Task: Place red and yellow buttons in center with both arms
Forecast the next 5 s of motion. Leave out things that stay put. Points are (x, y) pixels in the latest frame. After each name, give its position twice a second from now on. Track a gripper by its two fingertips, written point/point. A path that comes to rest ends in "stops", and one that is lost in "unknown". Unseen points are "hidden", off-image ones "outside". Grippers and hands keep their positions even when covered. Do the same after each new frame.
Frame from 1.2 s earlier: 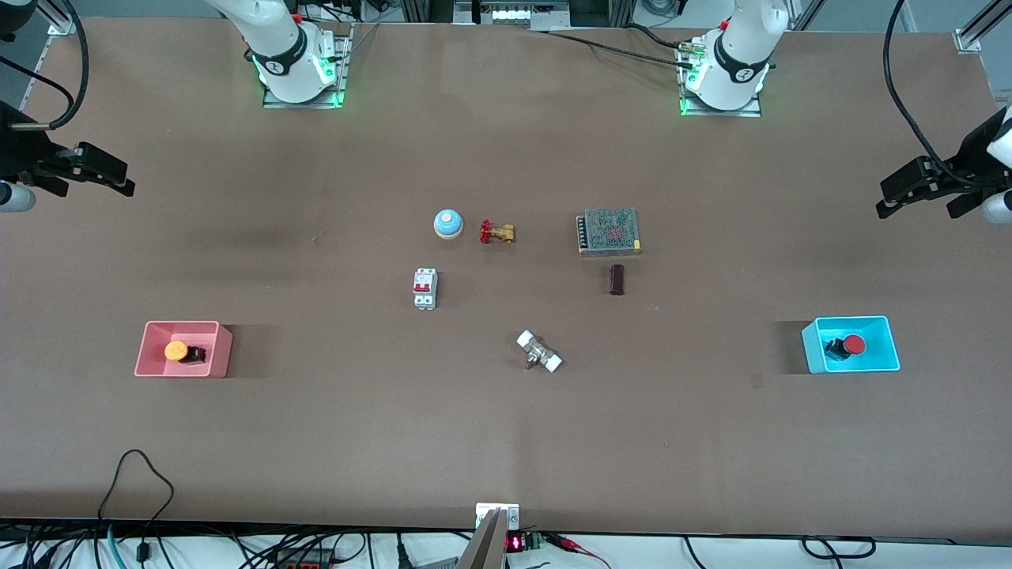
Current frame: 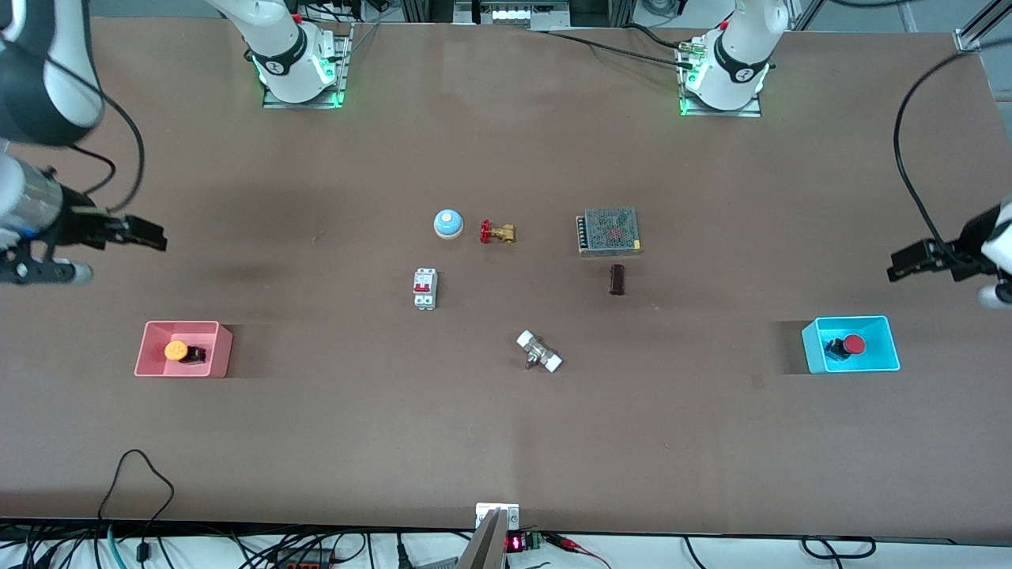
yellow push button: (183, 351) (183, 351) (183, 351) (183, 351) (186, 351) (188, 351) (188, 351) (203, 347) (231, 342) (314, 328) (355, 326)
red push button: (846, 346) (846, 346) (846, 346) (846, 346) (856, 347) (866, 348) (860, 346) (788, 344) (710, 338) (673, 335) (667, 335)
robot's left gripper: (892, 277)/(952, 277) (886, 317)/(939, 321) (849, 331)/(895, 336) (836, 338)/(876, 342) (842, 340)/(861, 342) (858, 342)/(878, 344) (852, 338)/(873, 340) (778, 341)/(798, 340) (703, 332)/(722, 330) (665, 332)/(683, 329) (660, 336)/(680, 331)
robot's right gripper: (105, 246)/(161, 247) (115, 319)/(167, 323) (139, 358)/(189, 359) (140, 356)/(189, 356) (152, 354)/(199, 353) (161, 353)/(199, 352) (173, 351)/(191, 351) (154, 347)/(174, 347) (210, 343)/(231, 341) (310, 330)/(329, 327) (340, 328)/(357, 327)

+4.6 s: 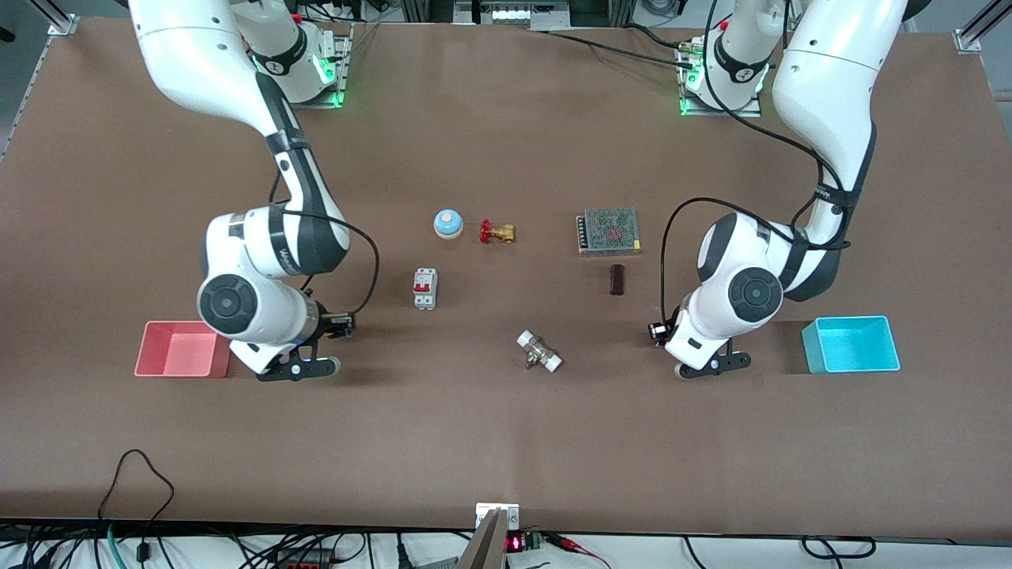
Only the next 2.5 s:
yellow push button: (337, 326) (361, 326) stops
robot's left gripper: (660, 333)/(679, 330) (658, 338)/(685, 332) (692, 343)/(735, 335) (778, 320)/(828, 318) (850, 275)/(909, 277) (848, 232)/(910, 236)
robot's right gripper: (320, 329)/(338, 327) (344, 329)/(361, 329) (348, 328)/(365, 328) (339, 331)/(371, 331) (298, 329)/(347, 330) (191, 303)/(245, 310)

